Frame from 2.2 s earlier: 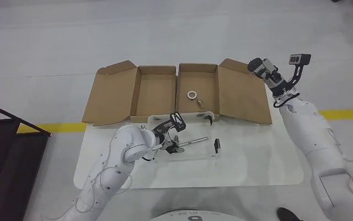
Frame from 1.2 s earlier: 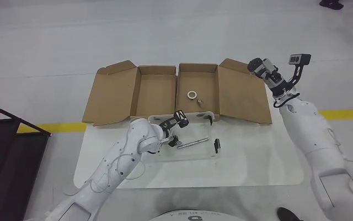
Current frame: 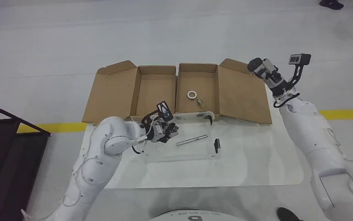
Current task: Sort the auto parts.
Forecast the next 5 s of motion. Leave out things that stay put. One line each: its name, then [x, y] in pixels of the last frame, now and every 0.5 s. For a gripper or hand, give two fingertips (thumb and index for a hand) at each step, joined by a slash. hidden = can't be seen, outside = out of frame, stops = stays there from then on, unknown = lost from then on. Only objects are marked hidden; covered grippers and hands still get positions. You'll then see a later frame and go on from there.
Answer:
small metal elbow fitting: [174, 130] [162, 123] [150, 115] [138, 107] [129, 96] [122, 88] [124, 93] [127, 98] [140, 94] [152, 91] [163, 88]
robot's left gripper: [175, 128]/[177, 131] [159, 117]/[161, 120] [151, 110]/[152, 113] [138, 111]/[135, 112] [122, 103]/[116, 103] [119, 86]/[118, 90] [108, 86]/[110, 90] [129, 95]/[132, 99] [166, 84]/[170, 87] [174, 88]/[177, 91] [160, 87]/[163, 89]

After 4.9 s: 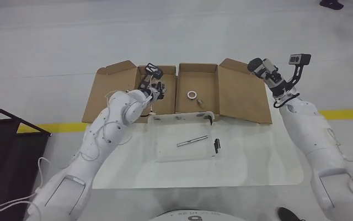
robot's left gripper: [161, 86]/[164, 88] [156, 89]/[159, 91] [149, 85]/[165, 94] [147, 77]/[171, 88] [150, 78]/[172, 89] [166, 90]/[179, 110] [176, 96]/[188, 123] [180, 98]/[192, 125] [183, 108]/[191, 139] [190, 122]/[194, 147] [192, 129]/[194, 142]
robot's right gripper: [268, 61]/[252, 60] [268, 61]/[252, 60] [268, 61]/[252, 60] [268, 61]/[252, 60] [268, 61]/[252, 60] [268, 61]/[252, 60] [268, 61]/[252, 60] [268, 61]/[252, 60] [254, 69]/[242, 66] [237, 82]/[230, 73] [235, 80]/[229, 73]

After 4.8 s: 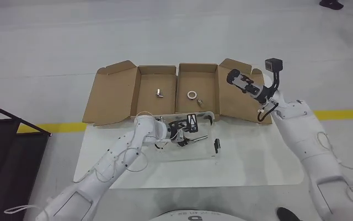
long silver metal rod: [192, 141] [192, 141] [192, 138] [191, 134] [188, 132] [183, 132] [183, 132] [183, 132] [187, 132] [191, 124] [184, 111]
robot's left gripper: [192, 127]/[195, 143] [193, 129]/[195, 143] [189, 131]/[190, 141] [188, 134]/[189, 135] [185, 127]/[185, 127] [181, 131]/[182, 133] [181, 125]/[183, 141] [181, 130]/[182, 135] [187, 131]/[187, 132] [189, 125]/[189, 125] [184, 110]/[184, 111]

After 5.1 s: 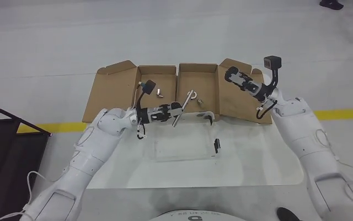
long silver metal rod: [183, 108] [178, 100] [148, 85] [130, 79] [132, 79] [135, 77] [134, 77] [130, 81] [127, 87] [132, 87] [141, 86]
robot's left gripper: [182, 109]/[182, 109] [177, 101]/[177, 101] [149, 85]/[148, 84] [125, 81]/[124, 81] [127, 79]/[126, 79] [134, 79]/[133, 79] [134, 79]/[133, 79] [140, 79]/[127, 80] [140, 80]/[138, 80] [149, 80]/[149, 80] [165, 85]/[165, 85]

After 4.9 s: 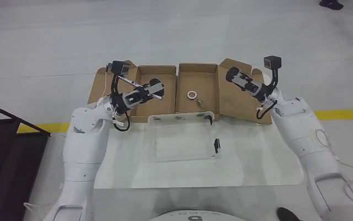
long silver metal rod: [140, 87] [144, 85] [148, 83] [148, 84] [149, 87] [150, 91] [152, 95] stops
robot's left gripper: [163, 85]/[163, 85] [163, 77]/[163, 77] [169, 82]/[169, 82] [161, 80]/[162, 80] [157, 82]/[157, 82] [148, 84]/[163, 86] [139, 72]/[157, 76] [136, 75]/[141, 73] [134, 76]/[131, 73] [122, 69]/[117, 65] [122, 69]/[117, 65]
robot's right gripper: [235, 79]/[228, 71] [235, 79]/[228, 71] [235, 79]/[228, 71] [235, 79]/[228, 71] [235, 79]/[228, 71] [235, 79]/[228, 71] [235, 79]/[228, 71] [235, 79]/[228, 71] [235, 79]/[228, 71] [241, 74]/[234, 68] [241, 74]/[234, 68]

